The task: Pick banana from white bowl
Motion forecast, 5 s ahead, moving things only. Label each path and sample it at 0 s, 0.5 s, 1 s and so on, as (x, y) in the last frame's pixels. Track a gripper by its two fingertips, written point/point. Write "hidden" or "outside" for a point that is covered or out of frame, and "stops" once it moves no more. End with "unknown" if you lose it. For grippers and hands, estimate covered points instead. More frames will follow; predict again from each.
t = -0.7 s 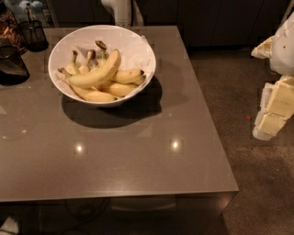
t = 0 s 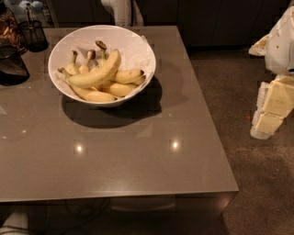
robot gripper: (259, 136)/(250, 52) (248, 126)/(224, 42) (237, 119)/(203, 36) (227, 114)/(188, 33) (210, 98)/(170, 23) (189, 82)/(147, 17) (176, 77)/(133, 16) (164, 72)/(121, 14) (153, 69)/(110, 14) (145, 70)/(104, 17) (134, 74)/(100, 34)

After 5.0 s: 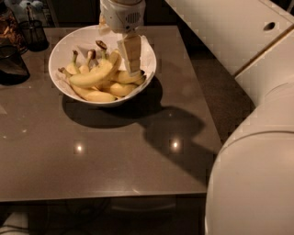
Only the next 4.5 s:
yellow banana: (96, 73) (96, 73) (96, 73) (96, 73) (96, 73) (96, 72) (96, 68) (97, 66) (98, 72) (97, 81)
robot gripper: (134, 74)/(100, 34) (126, 77)/(96, 44) (119, 79)/(93, 51) (115, 81)/(92, 57) (110, 81)/(96, 66) (110, 80)/(97, 66) (111, 78)/(99, 62) (113, 79)/(101, 61) (116, 86)/(103, 67) (116, 97)/(104, 76)

